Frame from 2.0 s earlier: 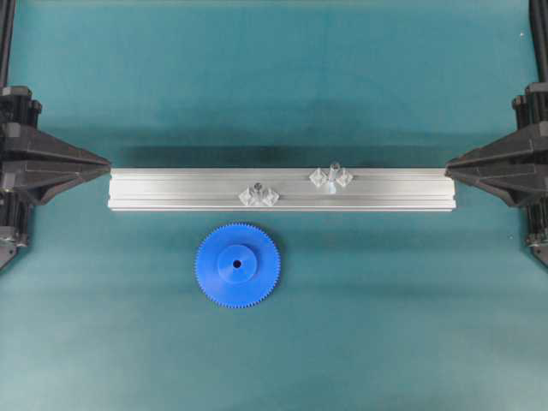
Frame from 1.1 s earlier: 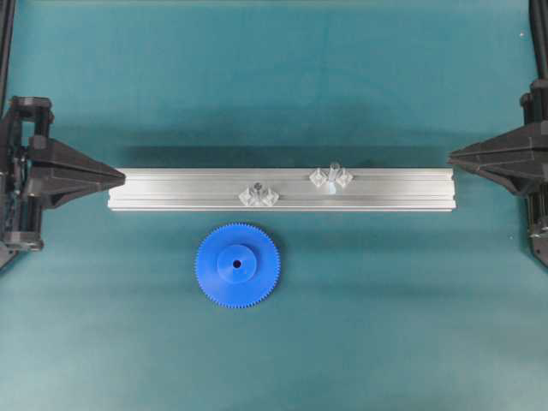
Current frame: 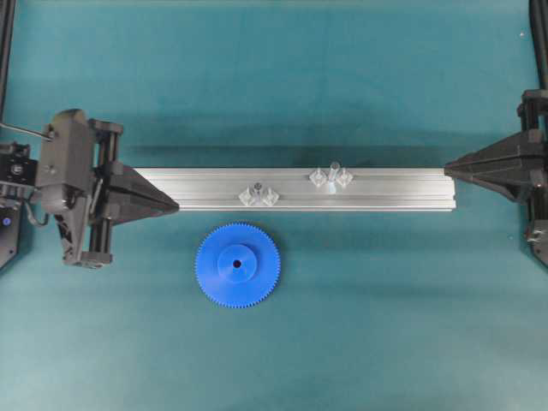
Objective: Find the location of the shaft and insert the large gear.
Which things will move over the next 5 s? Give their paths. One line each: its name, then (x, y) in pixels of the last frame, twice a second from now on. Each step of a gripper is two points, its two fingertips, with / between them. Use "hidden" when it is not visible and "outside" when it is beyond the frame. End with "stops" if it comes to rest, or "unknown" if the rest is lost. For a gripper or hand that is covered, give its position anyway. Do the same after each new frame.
left gripper: (179, 205)/(179, 210) (201, 216)/(201, 221) (231, 229)/(231, 234) (237, 241)/(237, 246) (238, 250)/(237, 256) (238, 254)/(237, 260) (238, 255)/(237, 261) (238, 252)/(236, 265) (239, 240)/(234, 280) (240, 233)/(233, 289) (240, 234)/(233, 290)

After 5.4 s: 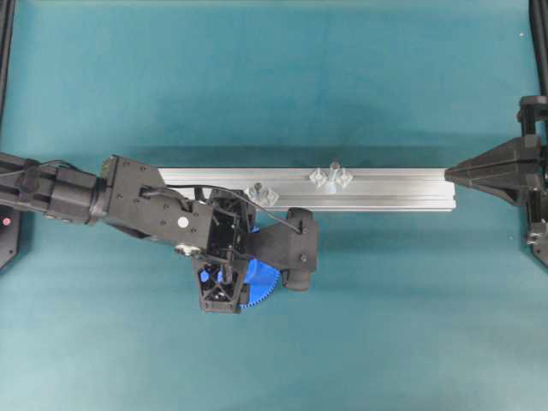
large blue gear: (237, 265) (237, 265) (237, 265) (237, 265) (237, 265) (237, 265) (242, 265) (255, 260) (274, 240) (294, 210) (318, 186)
left gripper: (240, 235)/(234, 290) (240, 236)/(234, 291) (240, 237)/(234, 291) (239, 244)/(234, 285) (239, 245)/(235, 284) (239, 245)/(235, 284) (244, 244)/(239, 284) (258, 239)/(252, 280) (277, 217)/(272, 260) (295, 187)/(291, 229) (320, 162)/(317, 205)

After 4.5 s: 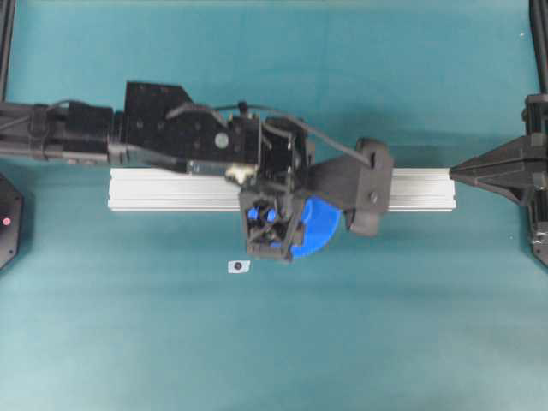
large blue gear: (294, 210) (318, 186) (342, 172) (340, 172) (337, 166) (336, 163) stops
left gripper: (295, 187)/(291, 229) (320, 162)/(317, 205) (342, 148)/(341, 191) (341, 148)/(339, 190) (337, 143)/(336, 184) (336, 140)/(336, 181) stops

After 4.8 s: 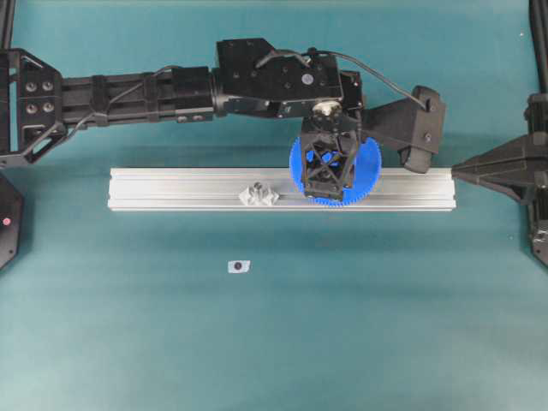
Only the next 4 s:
large blue gear: (336, 162) (336, 161) (334, 165) (332, 173) stops
left gripper: (336, 139)/(336, 180) (336, 137)/(336, 178) (335, 142)/(334, 183) (333, 151)/(332, 190) (333, 149)/(332, 192) (334, 143)/(333, 193) (335, 132)/(335, 186) (336, 124)/(336, 181) (335, 124)/(335, 181)

